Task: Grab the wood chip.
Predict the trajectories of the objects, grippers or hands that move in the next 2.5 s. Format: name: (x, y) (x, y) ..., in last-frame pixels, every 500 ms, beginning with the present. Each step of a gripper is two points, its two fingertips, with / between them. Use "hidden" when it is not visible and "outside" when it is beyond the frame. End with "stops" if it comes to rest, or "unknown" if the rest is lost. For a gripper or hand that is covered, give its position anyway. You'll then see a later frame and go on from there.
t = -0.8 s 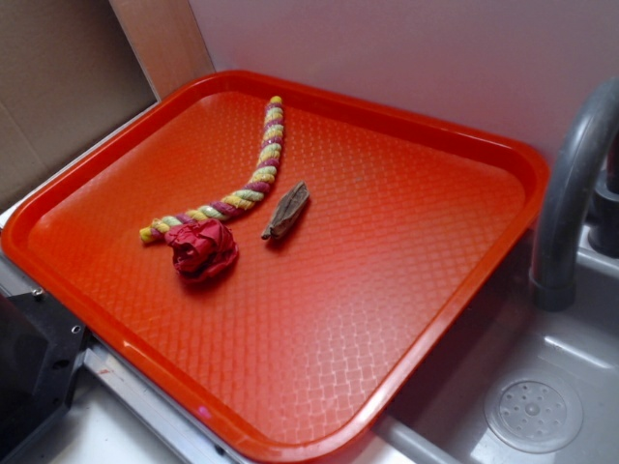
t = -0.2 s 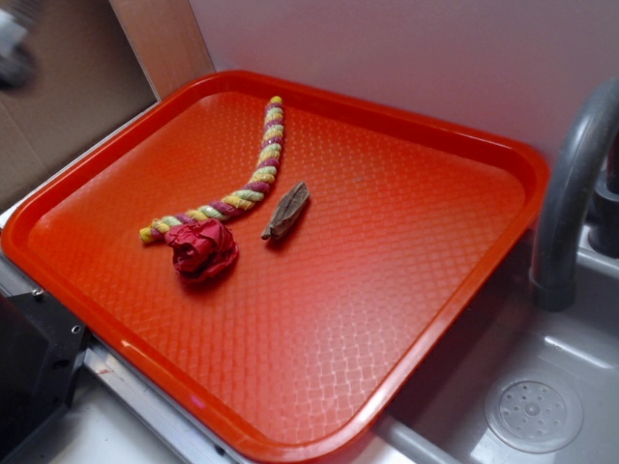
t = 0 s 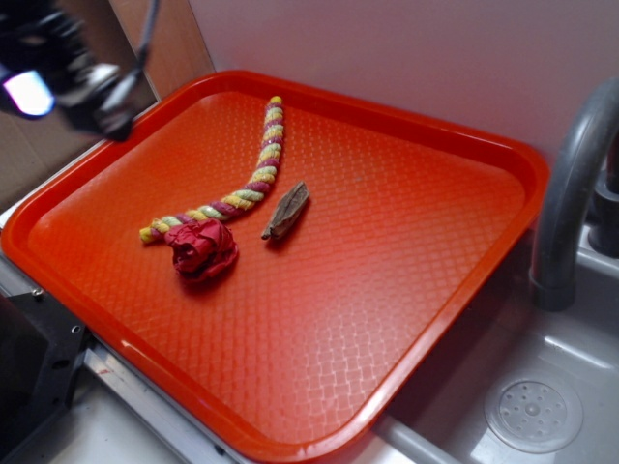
brown wood chip: (287, 211) (287, 211) (287, 211) (287, 211) (283, 210) (222, 164)
robot's right gripper: (74, 107)/(138, 123) (218, 177)/(294, 173) (255, 213)/(325, 215) (278, 228)/(344, 231) (288, 216)/(325, 220) (223, 140)/(250, 145)

